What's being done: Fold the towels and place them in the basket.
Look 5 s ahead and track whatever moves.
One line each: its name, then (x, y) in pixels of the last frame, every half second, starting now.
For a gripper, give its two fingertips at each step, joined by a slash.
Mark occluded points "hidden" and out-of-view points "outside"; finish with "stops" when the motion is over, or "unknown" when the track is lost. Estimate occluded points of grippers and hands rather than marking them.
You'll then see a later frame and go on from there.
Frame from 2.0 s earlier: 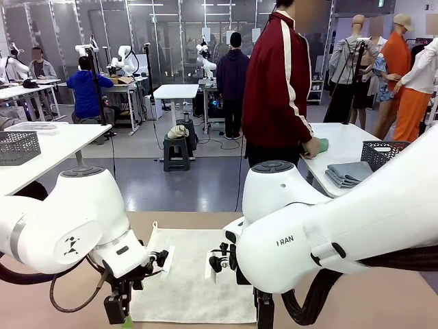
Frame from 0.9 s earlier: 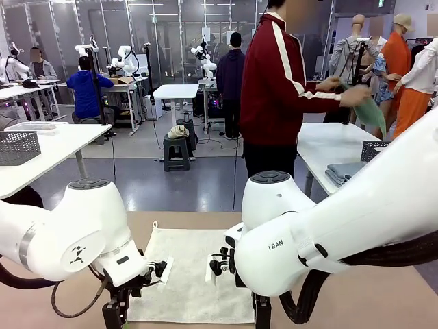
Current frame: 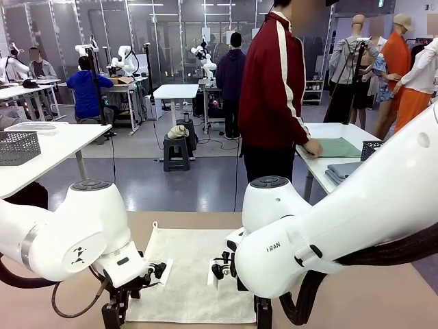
white towel: (196, 277) (196, 277) (196, 277) (196, 277) (196, 276) (196, 276) (196, 272) (196, 261) (196, 260) stops
robot's left gripper: outside/(138, 299) (125, 328)/(137, 301) (128, 324)/(137, 301) (131, 318)/(137, 304) (135, 310)/(135, 309) (134, 310)/(135, 309) (134, 304)/(135, 302) (134, 279)/(135, 277) (136, 267)/(137, 266) (137, 267)/(137, 265) (138, 262)/(138, 261)
robot's right gripper: (258, 302)/outside (259, 306)/outside (258, 307)/outside (257, 308)/(258, 323) (257, 314)/(257, 314) (257, 313)/(257, 315) (257, 308)/(257, 310) (256, 280)/(256, 282) (254, 265)/(254, 267) (253, 265)/(254, 267) (251, 260)/(252, 262)

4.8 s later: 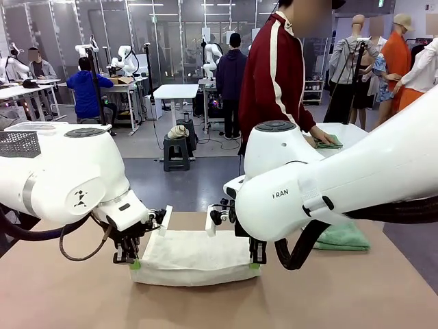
white towel: (196, 259) (196, 254) (198, 252) (198, 251) stops
robot's left gripper: (137, 267)/(137, 265) (139, 247)/(140, 245) (144, 238)/(145, 237) (150, 234)/(150, 233) (151, 236)/(151, 235) (154, 234)/(155, 233) (154, 239)/(156, 231) (153, 233)/(155, 216) (140, 217)/(144, 200) (106, 196)/(113, 181) (71, 200)/(80, 184)
robot's right gripper: (253, 265)/(253, 267) (249, 247)/(249, 248) (249, 233)/(249, 234) (246, 230)/(246, 232) (247, 232)/(247, 234) (249, 231)/(250, 232) (248, 228)/(249, 237) (247, 216)/(248, 234) (256, 206)/(252, 222) (272, 212)/(251, 219) (272, 212)/(251, 219)

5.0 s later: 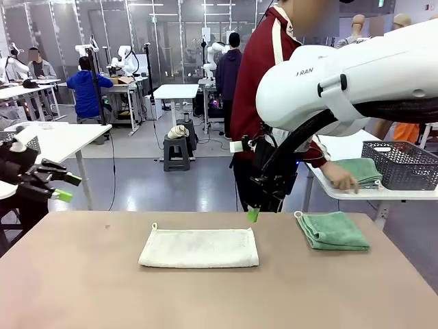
robot's right gripper: (272, 212)/(251, 219) (272, 212)/(251, 219) (268, 214)/(242, 216) (269, 229)/(242, 229) (265, 240)/(238, 238) (263, 239)/(239, 237) (263, 240)/(238, 238) (261, 244)/(237, 241) (258, 248)/(239, 246) (256, 248)/(242, 246) (249, 247)/(248, 247)

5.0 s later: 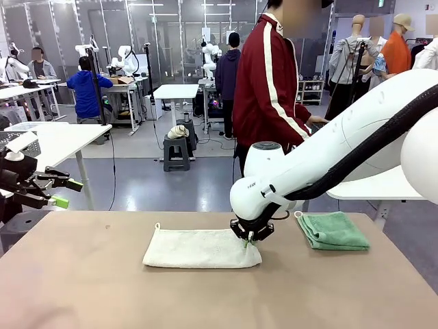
white towel: (203, 249) (205, 249) (217, 249) (216, 248) (207, 247) (199, 249) (196, 250) stops
robot's right gripper: (249, 247)/(248, 247) (250, 247)/(248, 246) (265, 245)/(264, 245) (258, 231)/(257, 231) (232, 216)/(230, 216) (205, 226)/(203, 226) (190, 230)/(188, 230) (186, 231)/(185, 231) (189, 234)/(175, 231) (194, 228)/(174, 222) (227, 236)/(204, 229)

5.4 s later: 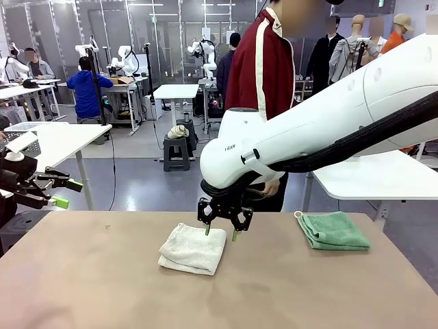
robot's right gripper: (232, 239)/(208, 233) (234, 239)/(209, 233) (234, 239)/(209, 233) (231, 242)/(207, 236) (229, 252)/(207, 245) (229, 253)/(207, 245) (226, 254)/(212, 249) (218, 251)/(217, 251) (217, 250)/(216, 250) (217, 250)/(216, 250) (223, 243)/(223, 243)

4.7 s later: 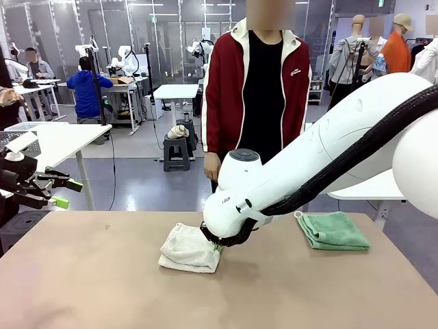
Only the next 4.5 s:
white towel: (192, 249) (217, 242) (257, 231) (282, 222) (302, 218) (313, 215) (319, 214) (325, 215) (327, 217) (327, 221)
robot's right gripper: (217, 250)/(216, 250) (238, 232)/(237, 232) (271, 214)/(271, 214) (292, 203)/(291, 203) (309, 192)/(308, 192) (320, 191)/(320, 191) (331, 194)/(331, 194) (346, 203)/(345, 203) (344, 209)/(343, 209) (353, 215)/(342, 216)

